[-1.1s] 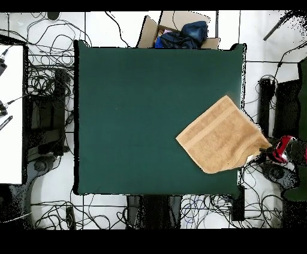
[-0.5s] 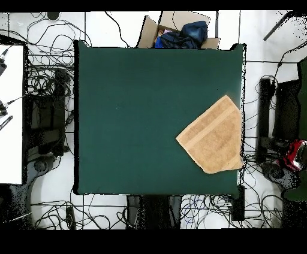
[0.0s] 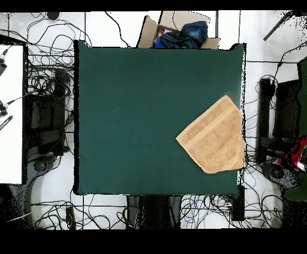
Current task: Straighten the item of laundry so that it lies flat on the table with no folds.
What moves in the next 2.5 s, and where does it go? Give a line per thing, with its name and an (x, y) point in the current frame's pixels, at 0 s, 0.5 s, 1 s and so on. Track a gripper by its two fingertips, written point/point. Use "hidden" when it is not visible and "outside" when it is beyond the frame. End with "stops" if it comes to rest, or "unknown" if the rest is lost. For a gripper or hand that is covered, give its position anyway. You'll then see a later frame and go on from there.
gripper: (276, 153)/(282, 143) (260, 141)/(268, 131) (238, 141)/(247, 132) (223, 145)/(232, 137) (211, 147)/(219, 139) (200, 154)/(207, 147)

